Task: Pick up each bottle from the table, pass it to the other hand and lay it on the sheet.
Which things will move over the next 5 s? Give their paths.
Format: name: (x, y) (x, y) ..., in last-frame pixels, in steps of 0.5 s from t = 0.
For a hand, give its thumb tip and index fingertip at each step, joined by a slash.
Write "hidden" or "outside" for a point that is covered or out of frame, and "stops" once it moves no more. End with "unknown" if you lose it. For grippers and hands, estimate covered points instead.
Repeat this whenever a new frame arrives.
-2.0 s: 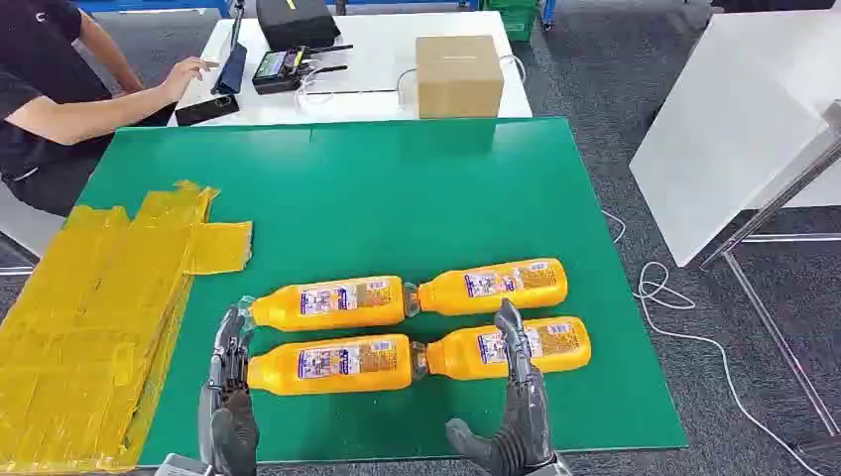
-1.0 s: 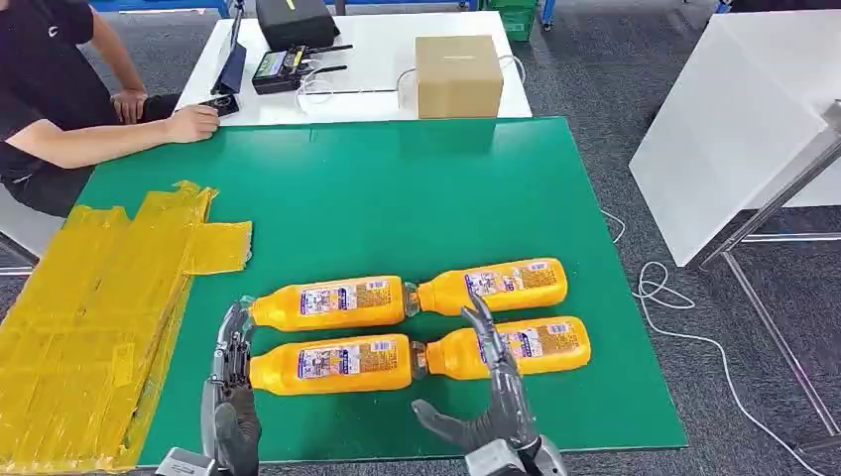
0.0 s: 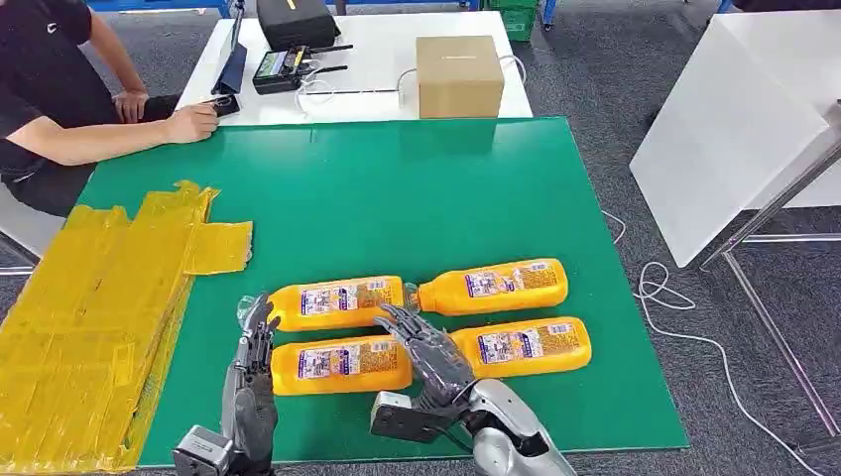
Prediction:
orange juice bottle: (327, 366) (327, 366) (324, 366) (303, 379) (295, 379) (292, 368) (313, 368) (311, 322) (316, 288) (257, 321) (197, 373)
orange juice bottle: (506, 348) (506, 348) (506, 348) (492, 349) (489, 351) (491, 354) (514, 360) (507, 342) stops
left robot hand: (246, 391)/(261, 296) (247, 391)/(264, 296) (248, 386)/(266, 293) (253, 381)/(273, 286) (247, 378)/(259, 286) (226, 375)/(222, 289) (162, 363)/(127, 283) (127, 369)/(146, 280) (193, 413)/(200, 294) (225, 400)/(208, 296) (242, 389)/(212, 302)
right robot hand: (386, 397)/(376, 320) (370, 397)/(353, 326) (357, 393)/(346, 325) (341, 396)/(329, 341) (334, 400)/(322, 347) (331, 400)/(326, 341) (363, 405)/(350, 345) (356, 389)/(360, 304) (355, 362)/(370, 273) (315, 389)/(316, 299) (279, 427)/(260, 338)

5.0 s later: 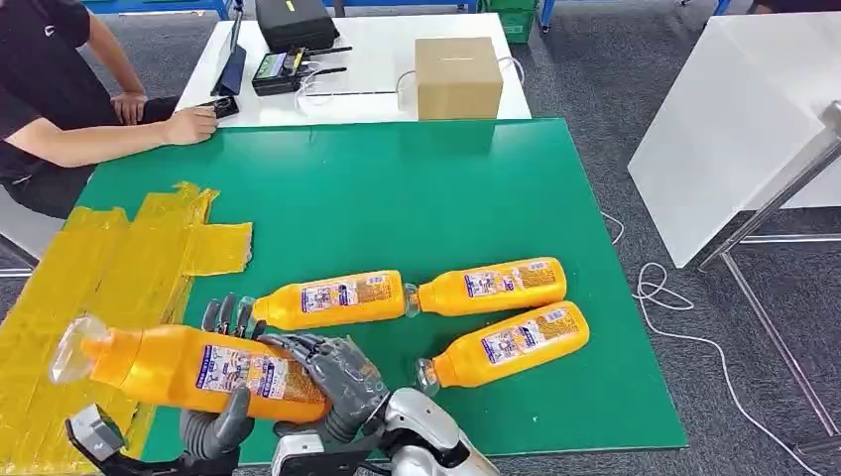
orange juice bottle: (197, 373) (187, 379) (195, 373) (187, 347) (159, 368) (83, 371) (100, 377) (148, 343) (163, 335) (177, 325) (176, 300)
left robot hand: (242, 389)/(212, 302) (230, 389)/(209, 331) (251, 381)/(217, 330) (200, 375)/(188, 307) (166, 398)/(176, 330) (100, 398)/(103, 335) (118, 408)/(126, 342) (157, 386)/(144, 320) (178, 383)/(153, 317) (130, 354)/(124, 279) (80, 321)/(95, 238)
right robot hand: (279, 427)/(260, 338) (272, 431)/(252, 343) (281, 439)/(263, 339) (331, 379)/(326, 284) (368, 338)/(355, 249) (360, 335)/(346, 249) (355, 339)/(338, 255) (348, 340)/(331, 256) (345, 343)/(328, 260) (338, 342)/(331, 258) (332, 339)/(335, 257)
human hand on the right: (204, 109)/(217, 113) (204, 109)/(217, 113) (204, 109)/(217, 113) (203, 109)/(216, 113) (202, 109)/(215, 113) (204, 109)/(217, 113) (204, 109)/(217, 113) (207, 110)/(220, 114) (202, 105)/(216, 110) (172, 107)/(186, 117) (133, 112)/(151, 125)

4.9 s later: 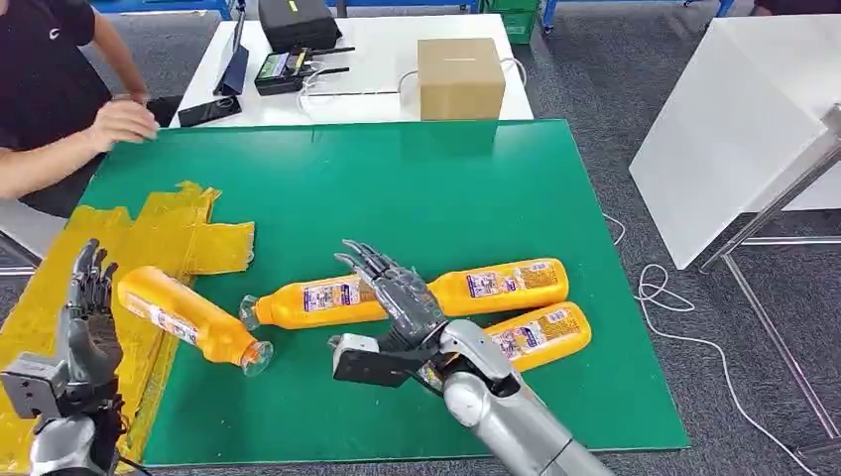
orange juice bottle: (189, 317) (121, 234) (54, 152) (61, 100) (180, 92) stops
orange juice bottle: (326, 301) (326, 301) (326, 301) (327, 301) (328, 301) (334, 302) (344, 298) (353, 274) (328, 208) (317, 201) (210, 268)
orange juice bottle: (490, 288) (490, 288) (490, 288) (490, 288) (490, 288) (498, 290) (507, 292) (515, 291) stops
left robot hand: (79, 323)/(93, 241) (85, 311)/(102, 226) (91, 299)/(110, 211) (98, 289)/(122, 198) (108, 281)/(137, 188) (109, 272)/(143, 180) (109, 265)/(147, 174) (110, 268)/(149, 180) (127, 288)/(154, 214) (172, 337)/(172, 238) (221, 330)/(185, 260)
right robot hand: (332, 341)/(335, 256) (331, 331)/(336, 257) (329, 322)/(336, 258) (333, 319)/(342, 264) (344, 323)/(357, 276) (353, 326)/(368, 279) (361, 323)/(381, 278) (371, 306)/(392, 259) (368, 270)/(384, 201) (364, 270)/(376, 195) (300, 327)/(290, 247)
human hand on the right: (142, 110)/(158, 125) (98, 117)/(125, 127) (55, 123)/(92, 129) (71, 126)/(111, 129) (177, 126)/(208, 128) (162, 111)/(181, 118) (152, 103)/(166, 112) stops

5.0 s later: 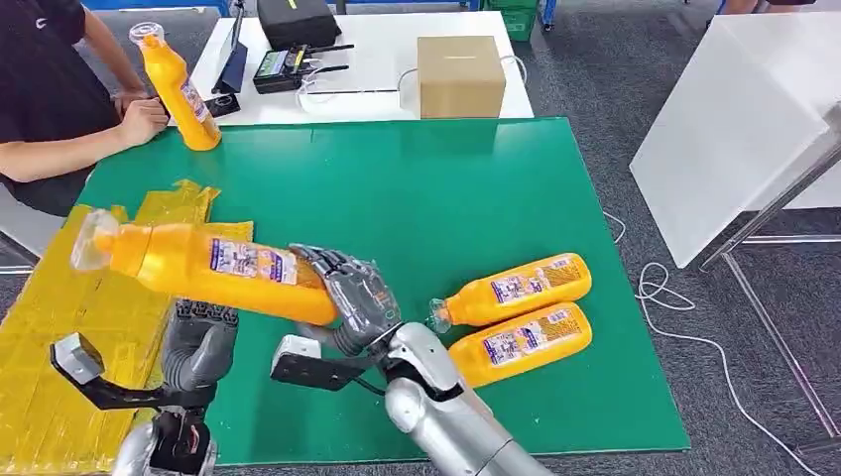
orange juice bottle: (210, 268) (178, 308) (163, 321) (162, 321) (162, 322) (157, 325) (134, 342) (133, 326) (121, 326) (129, 318) (129, 318)
left robot hand: (221, 330)/(185, 260) (210, 334)/(195, 251) (198, 341)/(185, 270) (190, 345)/(182, 276) (181, 349)/(179, 283) (171, 355)/(173, 291) (155, 367)/(155, 309) (147, 352)/(154, 287) (152, 345)/(133, 275) (175, 314)/(131, 255) (110, 267)/(60, 218)
right robot hand: (300, 327)/(290, 247) (270, 362)/(260, 282) (265, 367)/(251, 286) (281, 343)/(273, 259) (298, 318)/(295, 232) (311, 298)/(311, 210) (306, 296)/(302, 206) (300, 302)/(292, 213) (296, 308)/(286, 218) (294, 313)/(288, 224) (296, 320)/(293, 233)
human hand on the right: (151, 101)/(164, 109) (151, 101)/(164, 109) (151, 101)/(164, 109) (151, 101)/(164, 109) (150, 101)/(163, 109) (150, 101)/(163, 109) (150, 101)/(163, 109) (149, 104)/(162, 112) (149, 104)/(162, 112) (146, 101)/(159, 109) (129, 168)/(141, 179)

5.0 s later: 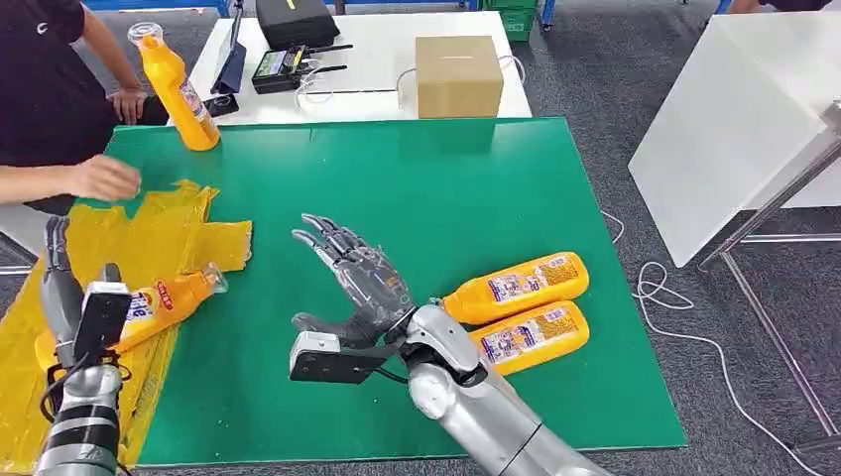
orange juice bottle: (129, 318) (129, 318) (5, 304) (29, 138) (116, 94) (139, 91) stops
orange juice bottle: (509, 346) (509, 346) (509, 346) (509, 346) (509, 346) (509, 346) (505, 345) (481, 319) (452, 288) (423, 256) (340, 216)
orange juice bottle: (514, 291) (514, 291) (514, 291) (514, 291) (514, 291) (514, 291) (501, 281) (494, 274) (490, 268) stops
left robot hand: (110, 267)/(60, 218) (41, 291)/(76, 227) (32, 373)/(84, 281) (35, 366)/(87, 275) (33, 358)/(89, 267) (33, 348)/(90, 258) (37, 341)/(98, 251) (59, 343)/(110, 252) (85, 348)/(124, 256) (110, 352)/(137, 259) (210, 329)/(189, 238)
right robot hand: (296, 320)/(293, 233) (318, 335)/(319, 239) (451, 372)/(451, 279) (508, 362)/(498, 278) (533, 361)/(516, 278) (530, 365)/(508, 285) (510, 367)/(500, 299) (488, 347)/(482, 280) (466, 322)/(461, 251) (444, 297)/(440, 222) (370, 260)/(368, 187)
human hand on the right: (129, 168)/(141, 179) (55, 309)/(53, 352) (11, 274)/(18, 302) (35, 150)/(71, 164) (110, 118)/(136, 126) (115, 98)/(131, 108) (120, 100)/(135, 111) stops

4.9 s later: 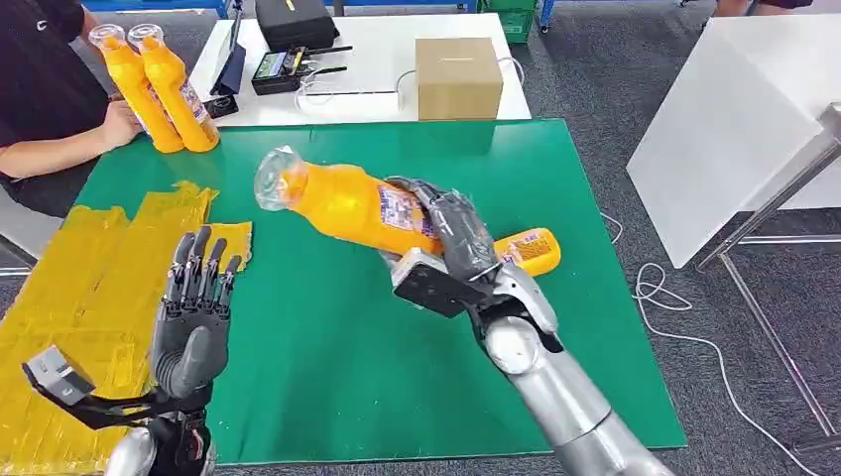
orange juice bottle: (360, 209) (259, 245) (207, 276) (172, 309) (165, 323) (173, 316) (173, 304) (159, 308) (147, 331) (140, 328) (147, 317)
left robot hand: (201, 333)/(187, 235) (247, 316)/(197, 250) (240, 314)/(197, 226) (225, 330)/(184, 249) (218, 340)/(178, 277) (222, 329)/(179, 275) (212, 324)/(182, 267) (189, 340)/(187, 275) (177, 355)/(177, 297) (166, 353)/(172, 286) (172, 356)/(175, 284)
right robot hand: (385, 255)/(386, 180) (309, 281)/(296, 214) (268, 318)/(255, 242) (239, 352)/(227, 271) (232, 366)/(221, 285) (259, 362)/(252, 272) (323, 326)/(321, 235) (389, 276)/(385, 199) (397, 270)/(389, 195) (393, 271)/(383, 194) (389, 273)/(378, 197)

